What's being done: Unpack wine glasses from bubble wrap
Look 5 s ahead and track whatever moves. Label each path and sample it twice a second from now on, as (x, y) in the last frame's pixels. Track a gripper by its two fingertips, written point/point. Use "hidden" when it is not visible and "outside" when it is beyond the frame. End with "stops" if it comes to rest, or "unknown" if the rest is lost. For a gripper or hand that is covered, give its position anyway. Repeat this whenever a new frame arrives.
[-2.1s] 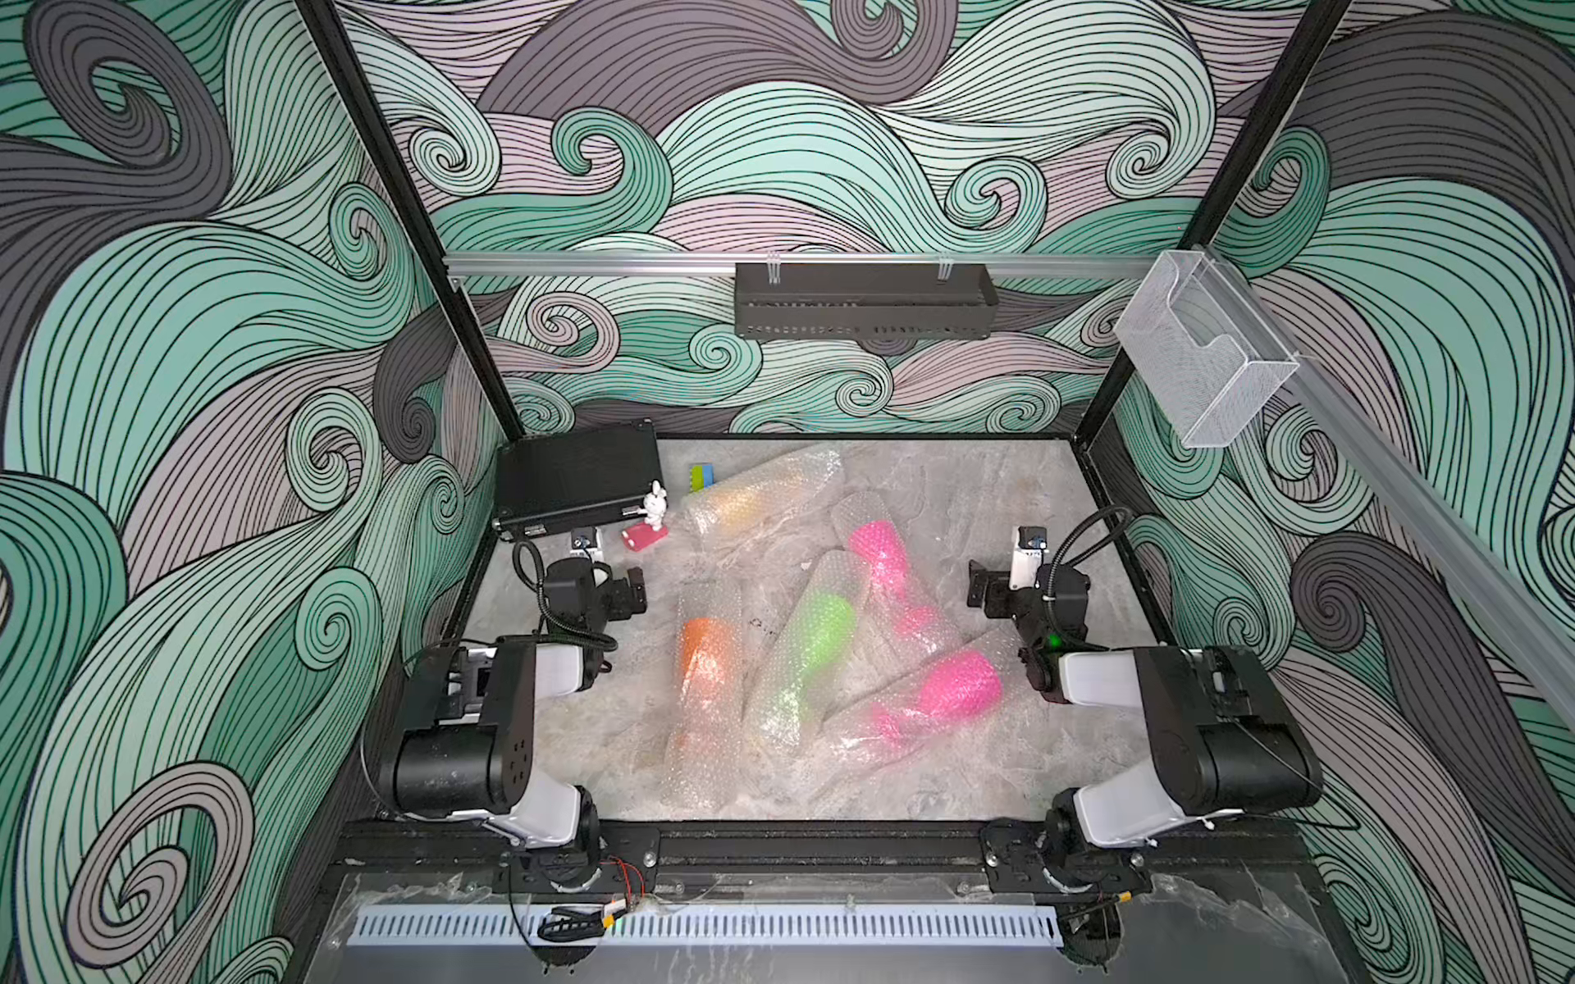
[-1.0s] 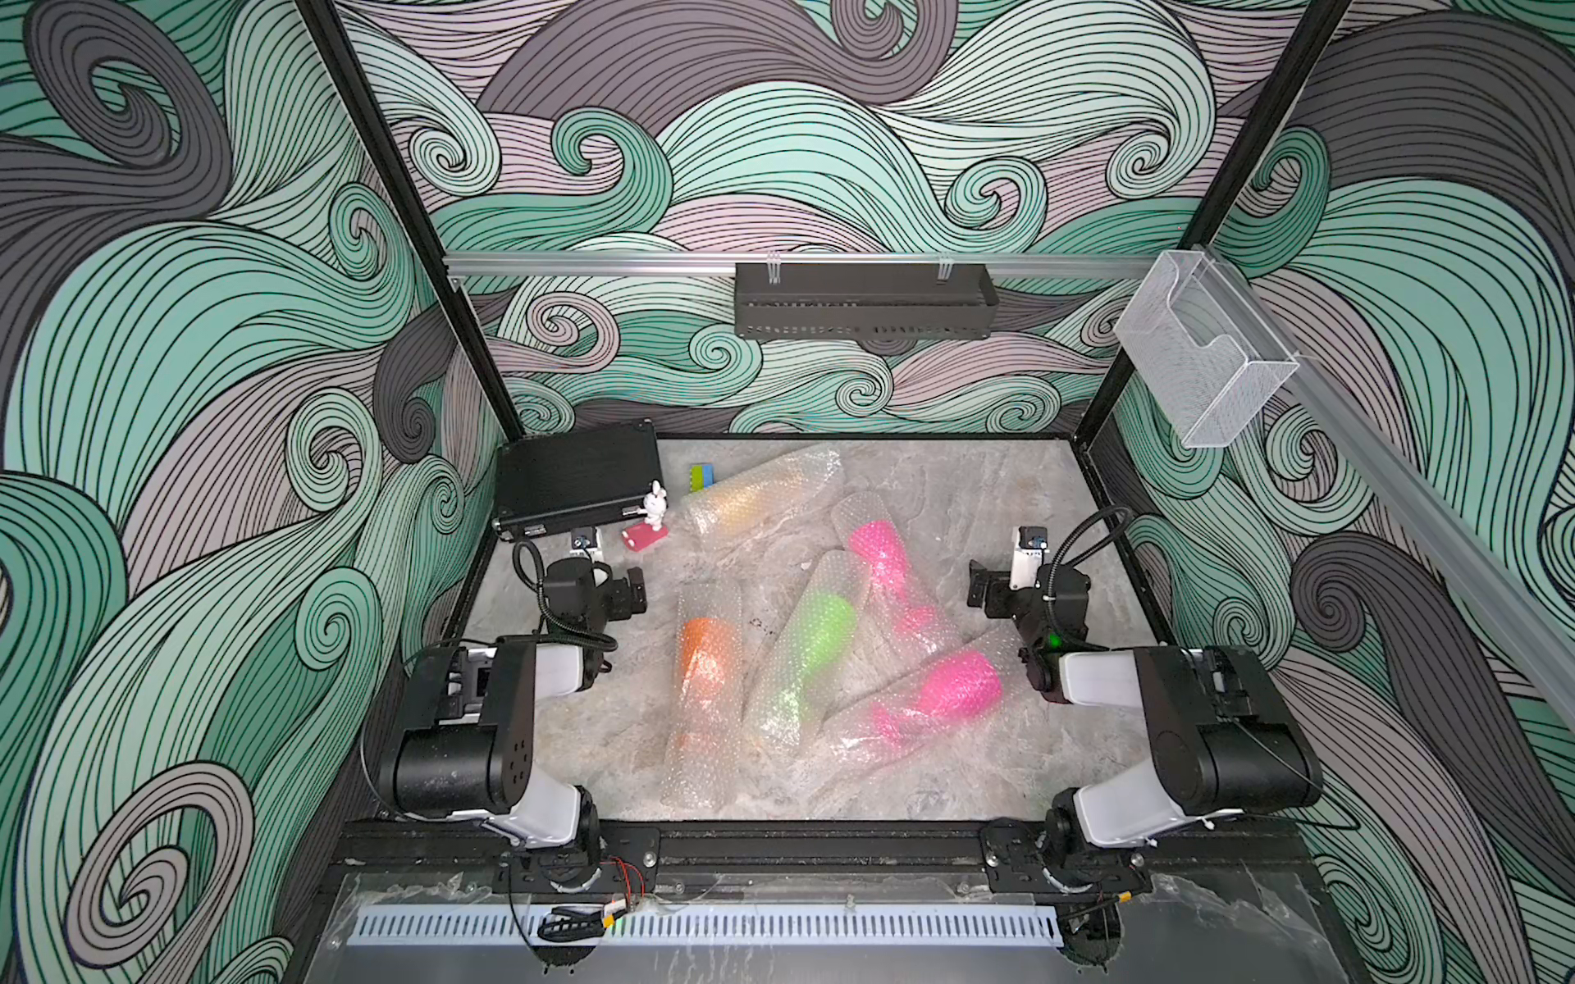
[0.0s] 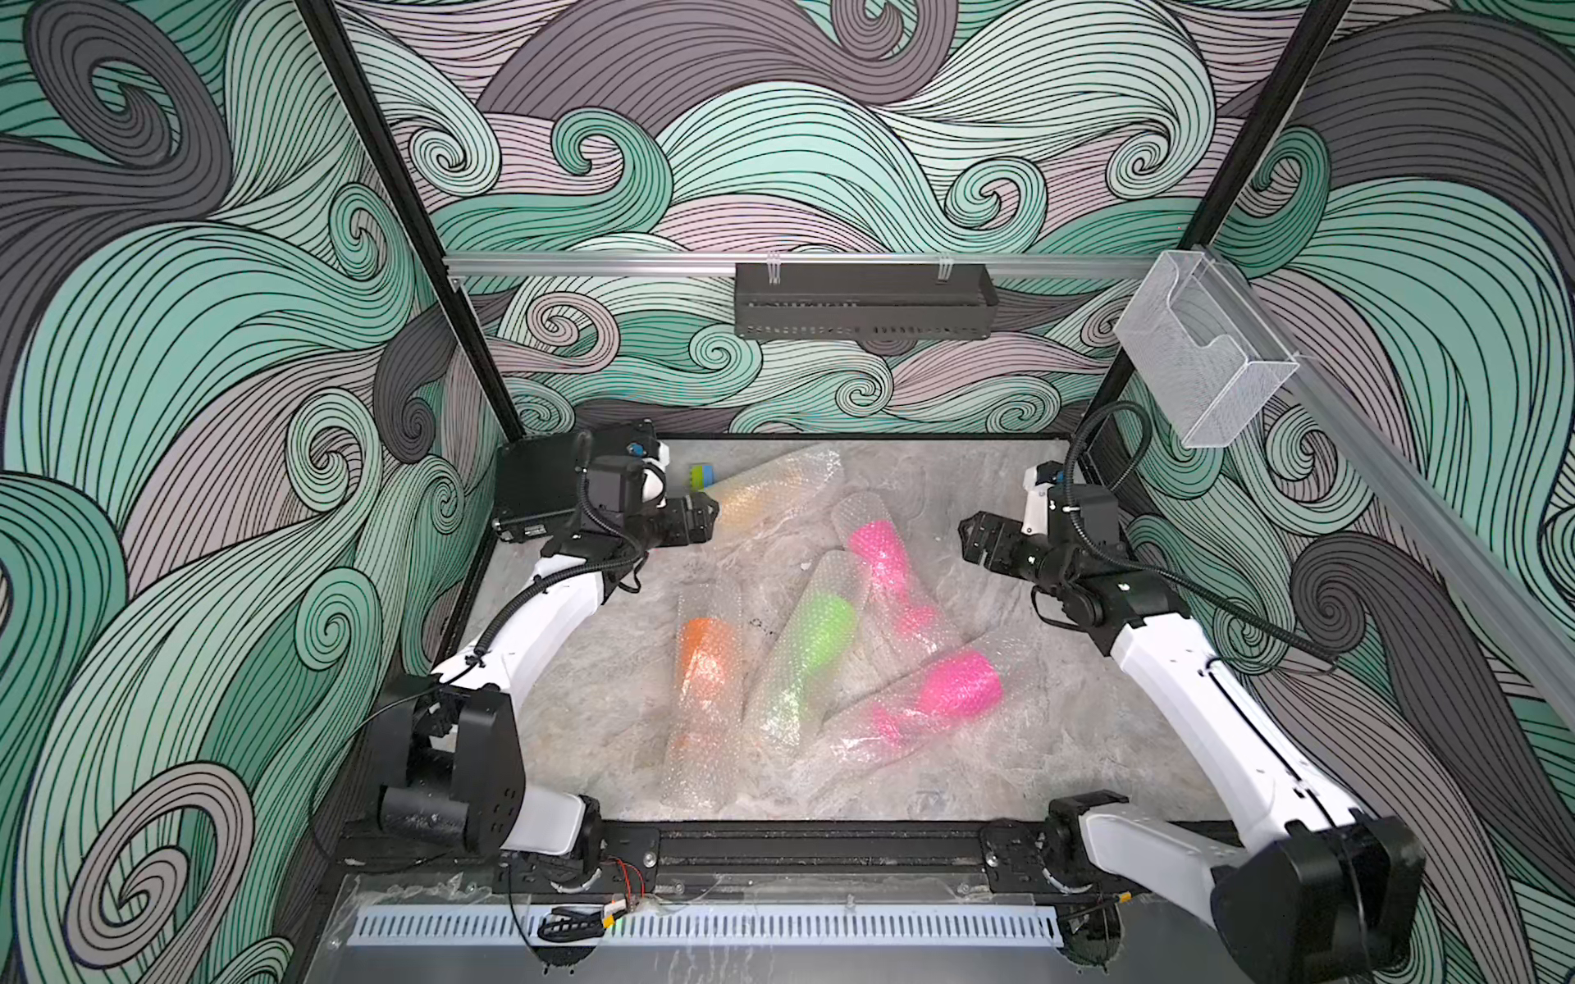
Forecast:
pink wine glass: (935, 699) (935, 699) (934, 697) (934, 698) (935, 699) (935, 699) (936, 698) (938, 695) (938, 685) (938, 653) (938, 627)
clear bubble wrap sheet: (920, 706) (920, 706) (920, 706) (920, 706) (920, 706) (920, 706) (921, 706) (923, 702) (925, 692) (921, 673) (918, 657)
bubble-wrapped pink glass: (891, 578) (891, 578) (891, 578) (891, 578) (891, 578) (891, 578) (891, 578) (891, 578) (888, 574) (873, 553) (861, 536)
robot's left gripper: (669, 512)/(719, 508) (736, 554)/(785, 555) (747, 558)/(796, 562) (752, 563)/(802, 568) (784, 603)/(829, 621) (845, 651)/(880, 695) (894, 672)/(918, 718) (919, 699)/(920, 701) (914, 685)/(915, 687) (928, 626)/(930, 627) (933, 628)/(936, 629)
robot's right gripper: (962, 527)/(1016, 542) (977, 619)/(1027, 646) (969, 654)/(998, 671) (976, 639)/(977, 640) (976, 620)/(977, 620) (968, 613)/(981, 619) (978, 616)/(990, 623) (980, 620)/(993, 627) (992, 618)/(1008, 627) (987, 615)/(1009, 628) (952, 629)/(978, 644)

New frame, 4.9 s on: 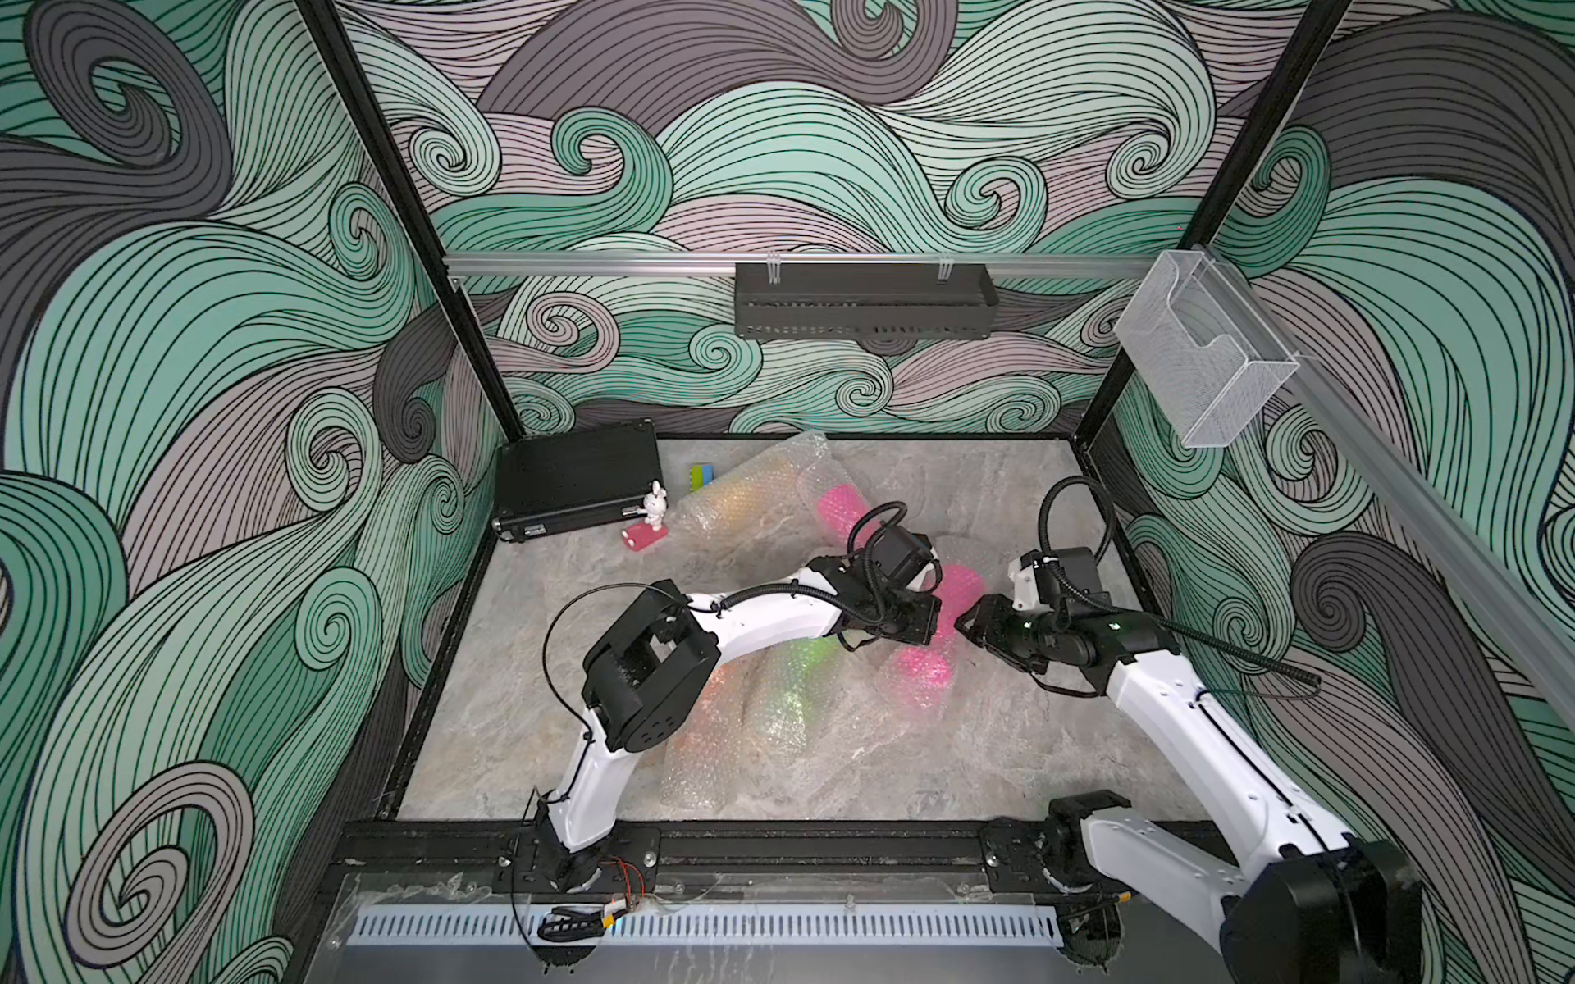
robot's right gripper: (955, 624)/(981, 639) (957, 648)/(978, 658) (964, 649)/(983, 658) (963, 635)/(974, 640) (975, 625)/(976, 625) (977, 626)/(978, 626) (968, 624)/(970, 626) (952, 624)/(966, 633) (946, 607)/(963, 619) (950, 594)/(961, 602) (957, 583)/(967, 591)

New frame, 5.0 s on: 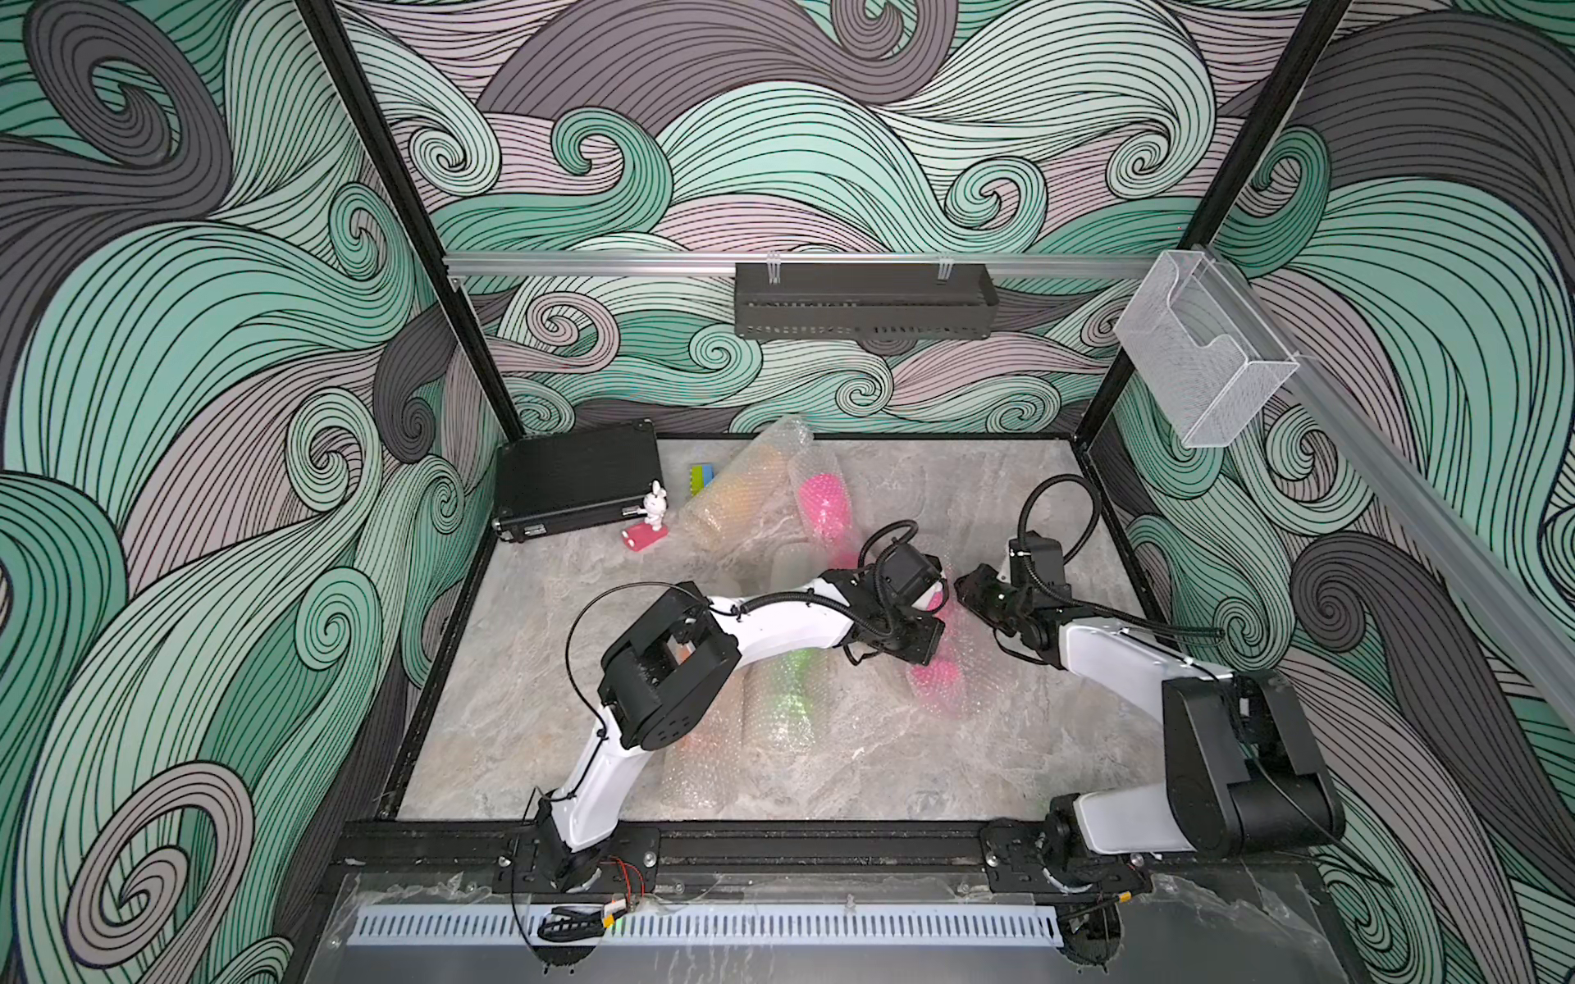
pink wine glass: (928, 627) (929, 628) (936, 628) (948, 626) (961, 623) (978, 620) stops
clear bubble wrap sheet: (916, 654) (917, 656) (921, 656) (928, 654) (934, 652) stops
robot's left gripper: (931, 650)/(933, 650) (930, 650)/(932, 651) (930, 654)/(931, 655) (934, 655)/(936, 656) (925, 637)/(948, 646) (921, 633)/(945, 642) (908, 625)/(936, 633) (894, 615)/(923, 621) (866, 586)/(895, 591) (866, 583)/(895, 586) (874, 576)/(902, 578)
robot's right gripper: (956, 583)/(968, 592) (961, 610)/(988, 625) (966, 650)/(1000, 668) (968, 661)/(972, 664) (1011, 641)/(1011, 641) (1075, 629)/(1075, 630) (1064, 617)/(1088, 643) (1002, 610)/(1026, 628) (955, 611)/(983, 623) (938, 606)/(973, 615) (969, 627)/(1005, 634)

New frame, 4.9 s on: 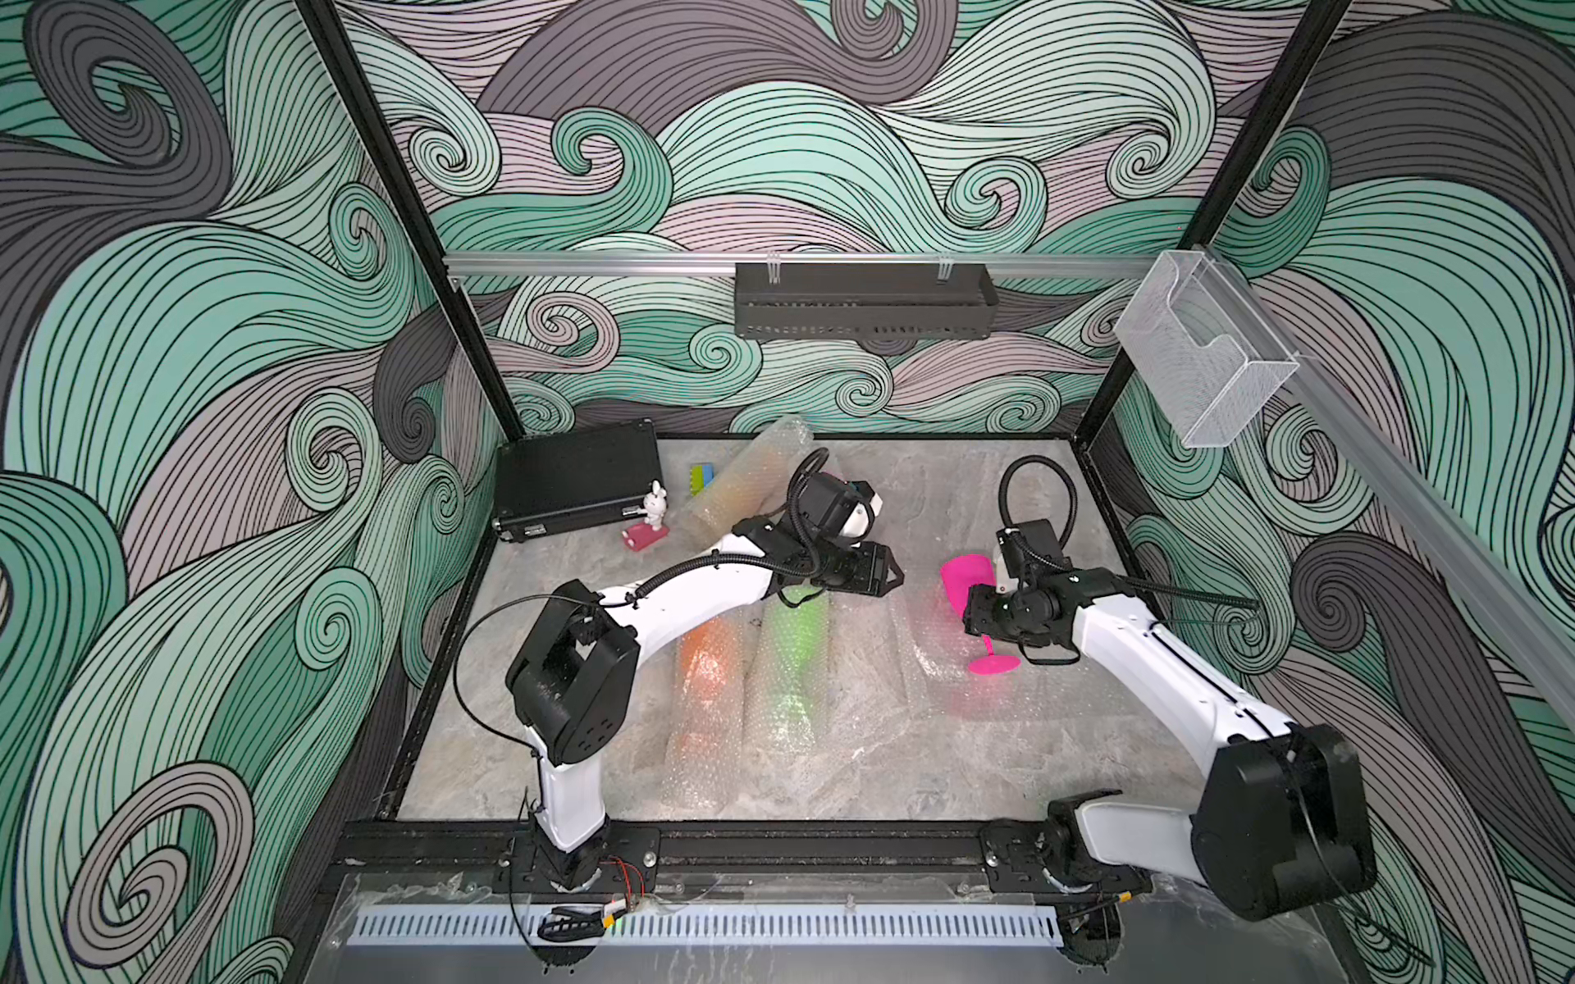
pink wine glass: (979, 613) (977, 613) (972, 613) (965, 605) (939, 571) (906, 559) (879, 572) (872, 575) (869, 578) (852, 567) (735, 530)
robot's left gripper: (873, 576)/(902, 579) (875, 577)/(903, 579) (874, 576)/(902, 578) (865, 571)/(893, 572) (848, 555)/(875, 553) (819, 517)/(844, 510) (821, 523)/(840, 514) (832, 537)/(837, 534) (829, 547)/(831, 546) (806, 540)/(808, 540) (692, 503)/(695, 503)
robot's right gripper: (965, 619)/(1001, 626) (971, 635)/(1003, 640) (965, 636)/(982, 639) (962, 634)/(968, 635) (950, 604)/(956, 605) (898, 594)/(903, 591) (881, 597)/(886, 592) (879, 598)/(884, 593) (872, 609)/(886, 593) (873, 603)/(902, 574) (883, 596)/(916, 567)

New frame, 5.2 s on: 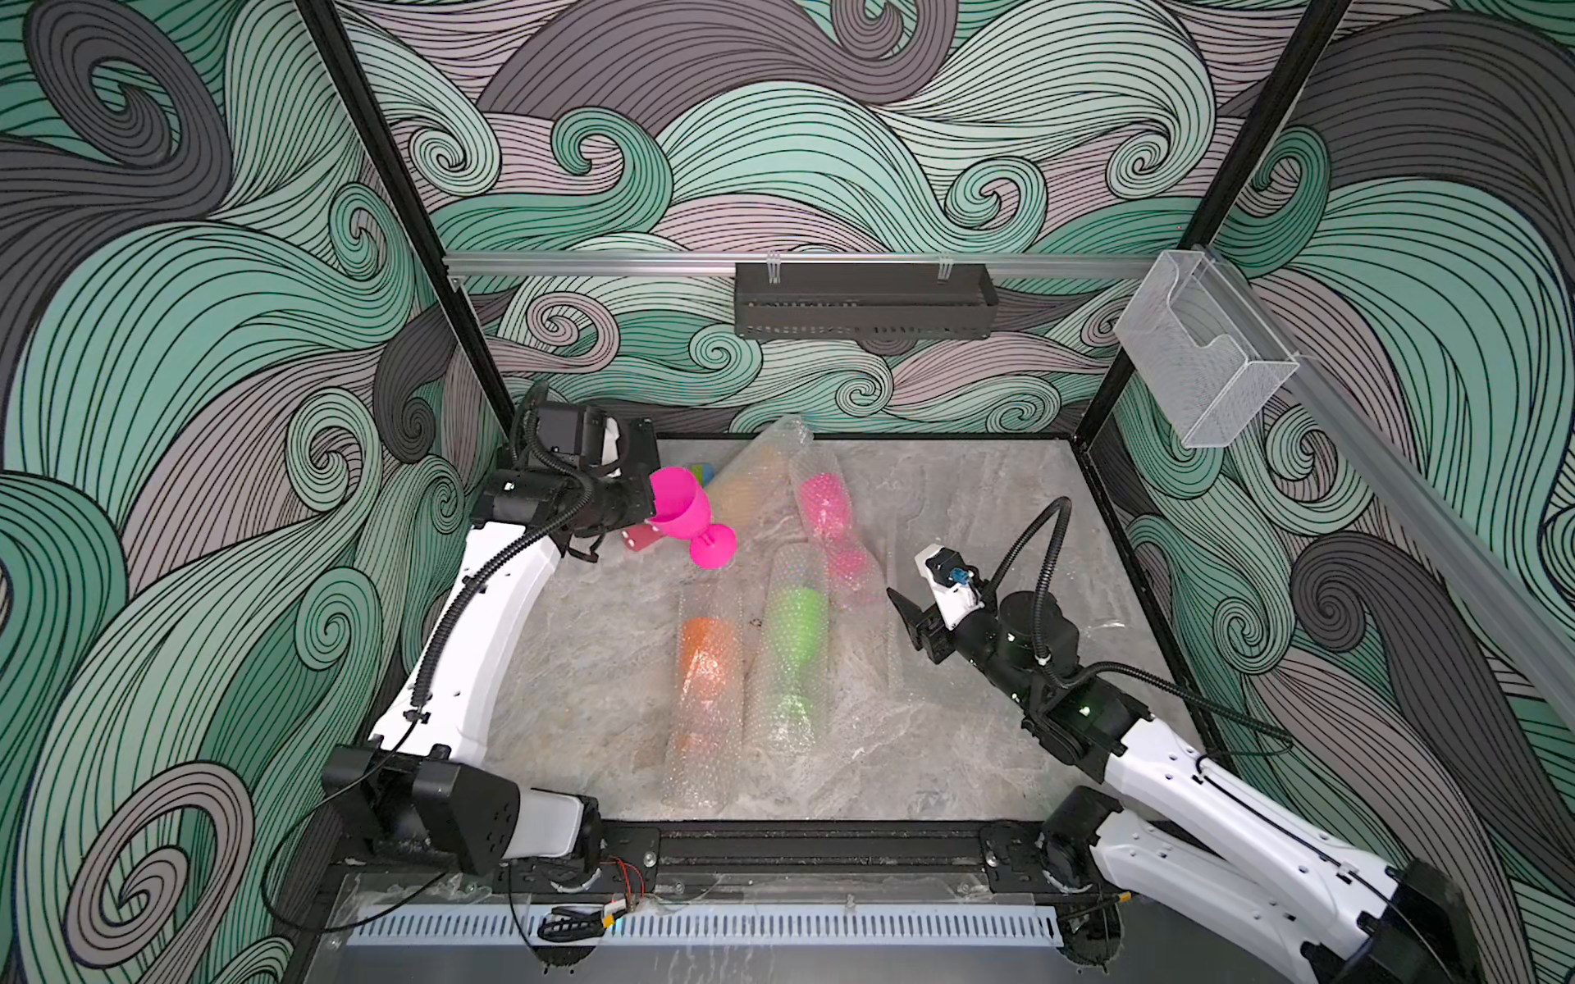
pink wine glass: (692, 517) (602, 543) (591, 549) (581, 556) stops
robot's left gripper: (641, 501)/(643, 500) (549, 530)/(552, 529) (535, 537)/(537, 536) (530, 545)/(532, 544) (531, 544)/(543, 538) (522, 520)/(550, 505) (602, 504)/(632, 493) (665, 532)/(692, 521) (690, 554)/(716, 543) (699, 555)/(723, 545) (704, 556)/(728, 546)
robot's right gripper: (888, 591)/(923, 564) (899, 582)/(937, 560) (909, 578)/(950, 559) (911, 576)/(951, 558) (912, 575)/(953, 557) (910, 577)/(951, 560) (889, 567)/(925, 554) (858, 551)/(891, 545) (840, 537)/(867, 536) (837, 540)/(845, 539) (845, 525)/(847, 525)

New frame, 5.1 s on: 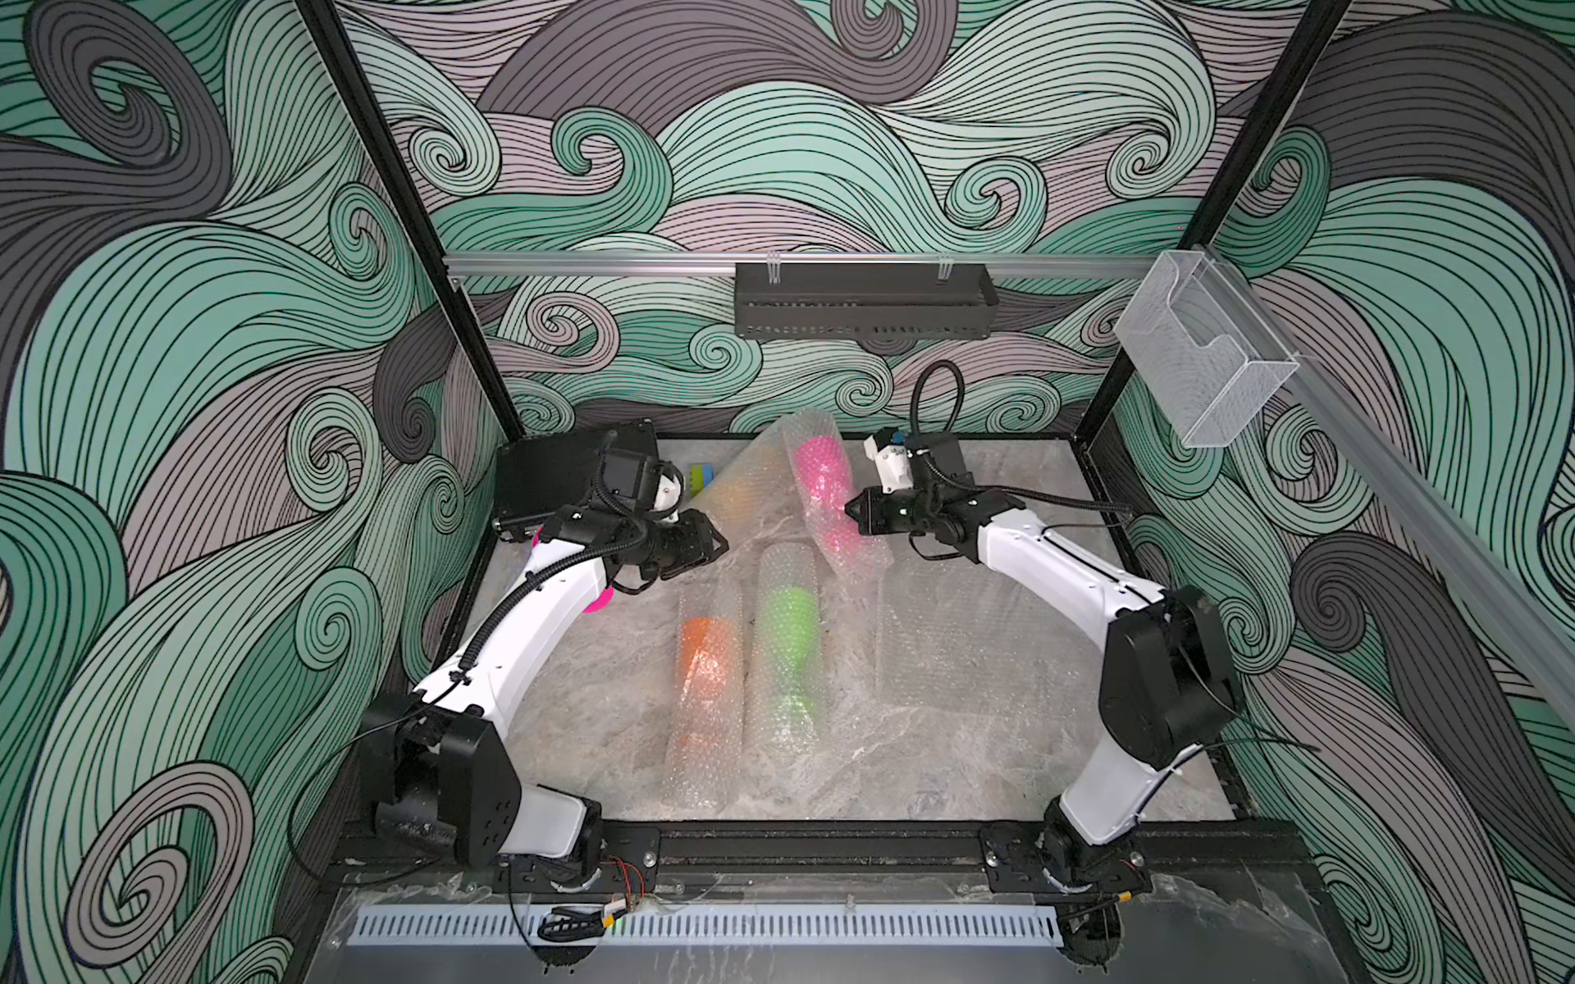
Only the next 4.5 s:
bubble-wrapped pink glass: (832, 499) (869, 507) (896, 600) (885, 620) (891, 620) (893, 627) (889, 632) (882, 636) stops
robot's left gripper: (704, 556)/(728, 546) (710, 556)/(734, 547) (748, 571)/(771, 563) (780, 581)/(803, 574) (838, 591)/(862, 586) (883, 618)/(911, 614) (881, 635)/(907, 635) (872, 640)/(886, 641) (856, 642)/(869, 642) (855, 641)/(870, 641)
robot's right gripper: (848, 508)/(850, 507) (885, 522)/(886, 522) (913, 611)/(914, 610) (881, 634)/(906, 633) (914, 601)/(940, 603) (931, 610)/(957, 614) (933, 613)/(959, 617) (915, 620)/(937, 624) (900, 638)/(920, 641) (902, 637)/(906, 638)

